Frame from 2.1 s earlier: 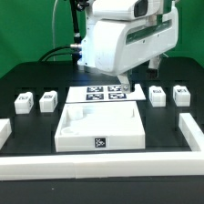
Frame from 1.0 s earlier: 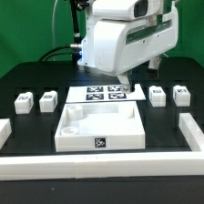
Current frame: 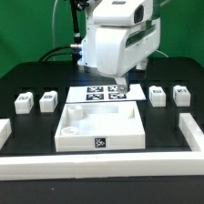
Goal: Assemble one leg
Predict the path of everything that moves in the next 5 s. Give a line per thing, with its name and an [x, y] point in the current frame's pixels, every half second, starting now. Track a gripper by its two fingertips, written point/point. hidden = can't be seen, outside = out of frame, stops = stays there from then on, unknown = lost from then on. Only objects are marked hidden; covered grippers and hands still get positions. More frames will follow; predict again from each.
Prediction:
white square tabletop: [100, 125] [100, 125] [100, 125] [100, 125] [100, 125] [100, 125] [99, 124] [102, 125] [116, 129] [140, 133] [146, 134]
gripper: [125, 92]/[138, 80] [108, 97]/[115, 83] [106, 99]/[111, 85] [97, 104]/[98, 89] [99, 115]/[100, 98] [100, 114]/[101, 100] [100, 108]/[100, 106] [100, 108]/[100, 106] [109, 112]/[109, 109] [133, 116]/[132, 114] [136, 117]/[136, 115]

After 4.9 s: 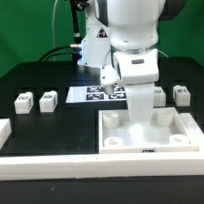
gripper: [136, 117]/[136, 115] [139, 117]/[138, 115] [138, 120]/[137, 113] [139, 126]/[136, 109] [136, 114]/[136, 98] [124, 98]/[131, 84] [120, 97]/[137, 85] [132, 89]/[159, 84] [161, 84]/[188, 81] [172, 83]/[198, 79] [168, 78]/[193, 76]

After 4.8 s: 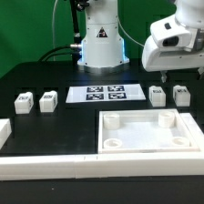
white table leg with tags: [182, 96] [182, 96] [182, 96] [182, 95] [182, 95] [183, 95] [180, 84] [172, 58] [173, 57] [170, 66] [162, 75]
gripper: [169, 81]/[195, 78] [170, 79]/[195, 78] [173, 89]/[199, 87] [174, 95]/[200, 93] [174, 98]/[197, 96] [180, 98]/[191, 97] [179, 89]/[191, 88] [170, 57]/[182, 56] [170, 59]/[183, 57] [167, 61]/[181, 59] [155, 66]/[171, 64]

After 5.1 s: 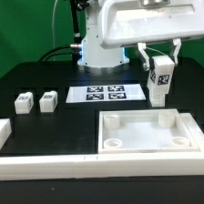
white table leg with tags: [160, 77] [172, 82] [182, 89] [186, 97] [186, 105] [185, 111] [184, 115] [182, 121] [180, 124] [178, 124] [176, 123]
gripper: [154, 67]/[169, 65] [158, 71]/[173, 69] [177, 82]/[193, 79] [176, 84]/[193, 81] [174, 94]/[192, 91] [177, 103]/[194, 99] [176, 106]/[192, 102] [175, 110]/[191, 106] [172, 115]/[189, 112] [169, 114]/[195, 109] [165, 114]/[202, 107]

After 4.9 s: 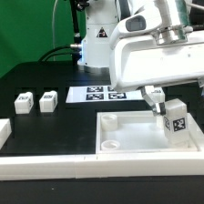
gripper: [165, 114]/[202, 108] [163, 111]/[202, 104] [163, 113]/[201, 106] [167, 118]/outside [159, 122]/[197, 112] [158, 120]/[189, 111] [167, 117]/[184, 113] [169, 117]/[187, 114] [170, 116]/[188, 116] [177, 114]/[187, 118] [180, 114]/[186, 119]

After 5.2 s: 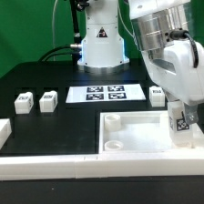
gripper: [178, 112]/[190, 121] [168, 116]/[202, 118] [166, 120]/outside [166, 123]/outside [174, 121]/[192, 117] [173, 120]/[192, 118] [173, 119]/[189, 120] [185, 117]/[193, 122] [182, 116]/[197, 124] [171, 119]/outside [159, 122]/[201, 116]

